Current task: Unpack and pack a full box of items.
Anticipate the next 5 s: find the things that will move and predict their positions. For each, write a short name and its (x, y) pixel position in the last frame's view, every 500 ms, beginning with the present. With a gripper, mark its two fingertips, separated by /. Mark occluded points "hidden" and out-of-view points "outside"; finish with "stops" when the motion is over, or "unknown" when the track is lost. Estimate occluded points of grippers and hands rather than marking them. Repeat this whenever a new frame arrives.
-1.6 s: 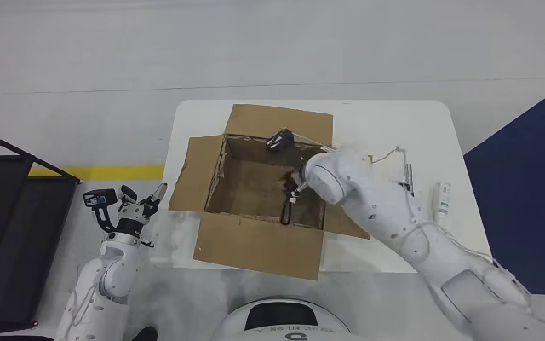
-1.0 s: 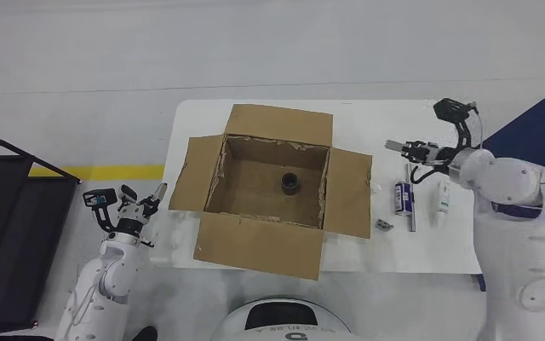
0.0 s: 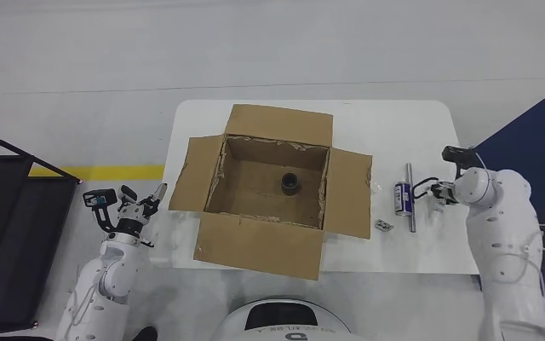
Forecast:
white bottle: (440, 202) (393, 197) (345, 191) (300, 192) (284, 202) (277, 217) (280, 219) stops
blue spray can: (403, 197) hidden hidden hidden (403, 197) (403, 197) (403, 197) (403, 197) (401, 191) (384, 172) (340, 160)
robot's right gripper: (426, 189)/(451, 195) (438, 155)/(445, 157) (363, 147)/(367, 146) (289, 179)/(294, 174) (274, 192)/(279, 186) (305, 168)/(338, 141) (393, 172)/(433, 172) (389, 192)/(425, 192) (396, 191)/(406, 191) (393, 157)/(401, 158) (326, 156)/(331, 153)

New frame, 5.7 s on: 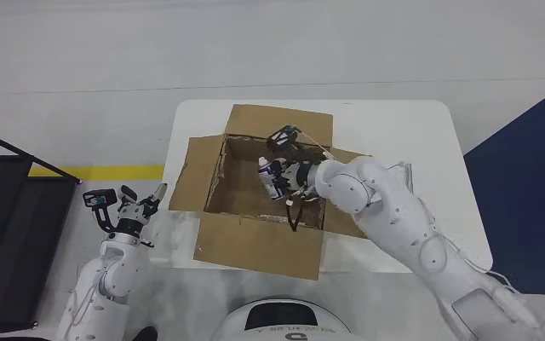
metal rod with black band: (410, 197) (410, 197) hidden (410, 197) (410, 197) (410, 197) (413, 195) (416, 192) (401, 184) (385, 195) (385, 195)
small metal bracket: hidden hidden (384, 225) (384, 225) (384, 225) (384, 225) (384, 225) (384, 225) (384, 225) (359, 256) (359, 256)
robot's right gripper: (265, 174)/(272, 168) (262, 176)/(275, 169) (275, 156)/(303, 142) (406, 155)/(428, 156) (412, 186)/(433, 187) (408, 189)/(424, 189) (409, 194)/(422, 193) (416, 187)/(418, 187) (414, 168)/(415, 168) (406, 176)/(408, 177) (392, 199)/(416, 196)

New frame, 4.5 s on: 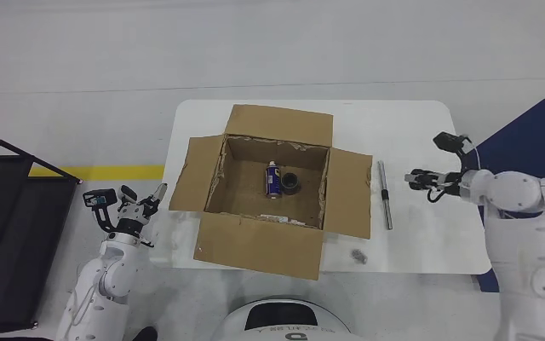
cardboard box: (269, 186) (269, 186) (269, 186) (269, 186) (269, 186) (269, 186) (269, 186) (262, 184) (247, 180) (239, 177) (244, 177)
black cylindrical sleeve: (290, 183) (290, 183) (290, 183) (290, 183) (290, 183) (290, 183) (290, 183) (284, 182) (272, 177) (264, 175) (266, 174)
white bottle: (281, 220) (281, 220) (281, 220) (281, 220) (281, 220) (281, 220) (281, 220) (275, 218) (261, 213) (253, 210) (256, 209)
blue spray can: (272, 180) (272, 180) (272, 180) (272, 180) (272, 180) (272, 180) (272, 180) (268, 178) (255, 173) (248, 170) (250, 170)
robot's right gripper: (406, 176)/(408, 177) (392, 199)/(416, 196) (389, 214)/(408, 207) (381, 205)/(420, 194) (383, 211)/(419, 192) (369, 195)/(407, 185) (382, 214)/(402, 195) (346, 208)/(346, 207) (307, 203)/(307, 203) (302, 176)/(302, 176) (314, 163)/(314, 163)

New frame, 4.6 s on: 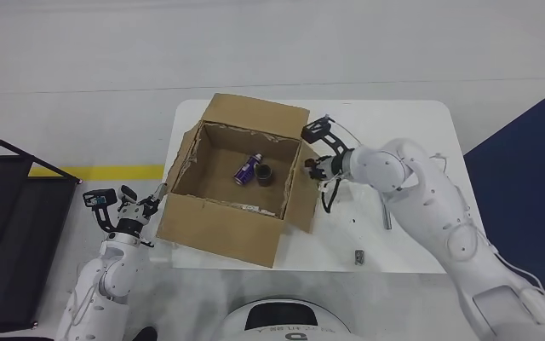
cardboard box: (239, 177) (245, 177) (250, 177) (255, 176) stops
white bottle: (253, 210) (257, 209) (261, 208) stops
metal rod with black band: (385, 195) (385, 195) (385, 195) (385, 195) (385, 195) (385, 195) (387, 194) (392, 193) (391, 193) (386, 189) (382, 183)
robot's left gripper: (126, 188)/(166, 185) (142, 188)/(184, 192) (155, 191)/(195, 202) stops
robot's right gripper: (304, 169)/(304, 169) (318, 163)/(319, 163) (362, 159)/(363, 158) (363, 172)/(408, 159) (373, 187)/(406, 180) (378, 192)/(397, 189) (386, 192)/(389, 192) (395, 186)/(396, 186) (390, 187)/(391, 187) (381, 189)/(382, 189) (381, 176)/(380, 176)

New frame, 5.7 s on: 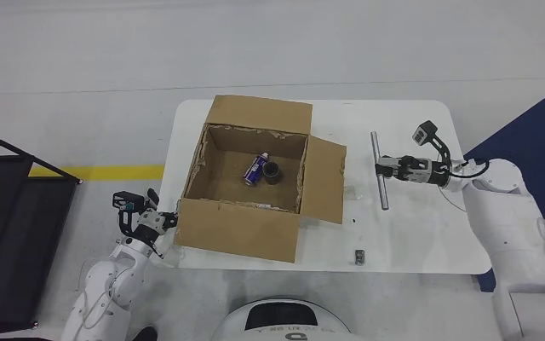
cardboard box: (255, 176) (261, 176) (271, 174) stops
black cylindrical sleeve: (272, 172) (274, 171) (281, 169) (281, 169) hidden hidden (284, 167) stops
white bottle: (265, 208) (268, 207) hidden hidden hidden hidden (278, 199) stops
metal rod with black band: (379, 170) (353, 174) (307, 170) (283, 170) (269, 180) (271, 179) (273, 188) stops
robot's left gripper: (151, 190)/(192, 201) (162, 190)/(203, 204) (175, 195)/(215, 213) stops
robot's right gripper: (376, 163)/(376, 163) (349, 165)/(348, 166) (302, 163)/(302, 164) (277, 161)/(278, 162) (263, 174)/(264, 174) (256, 169)/(272, 174) (315, 157)/(321, 160) (342, 153)/(347, 161) (363, 191)/(382, 177) (353, 200)/(369, 176) (375, 229)/(382, 191)

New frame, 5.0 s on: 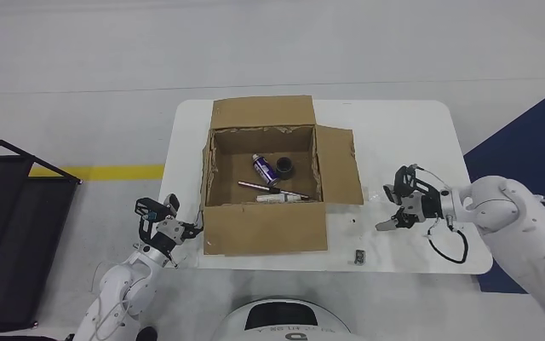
robot's right gripper: (375, 229)/(382, 191) (366, 243)/(369, 200) (365, 274)/(362, 234) (382, 285)/(371, 236) (368, 282)/(359, 236) (356, 275)/(350, 239) (352, 259)/(350, 245) (356, 242)/(356, 241) (357, 248)/(357, 240) (353, 263)/(352, 241) (348, 261)/(349, 234)

